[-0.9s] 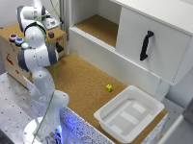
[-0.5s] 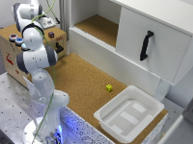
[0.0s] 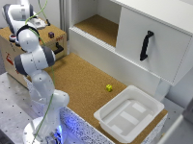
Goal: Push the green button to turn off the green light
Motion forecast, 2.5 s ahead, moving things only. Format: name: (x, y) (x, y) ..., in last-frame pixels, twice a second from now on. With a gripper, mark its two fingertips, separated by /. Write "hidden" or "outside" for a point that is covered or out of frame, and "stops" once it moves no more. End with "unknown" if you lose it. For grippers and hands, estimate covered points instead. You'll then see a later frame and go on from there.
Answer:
gripper: (33, 33)/(22, 35) (27, 34)/(19, 36) (24, 36)/(23, 36) (26, 39)/(26, 39) (26, 38)/(26, 38) (24, 34)/(22, 34)

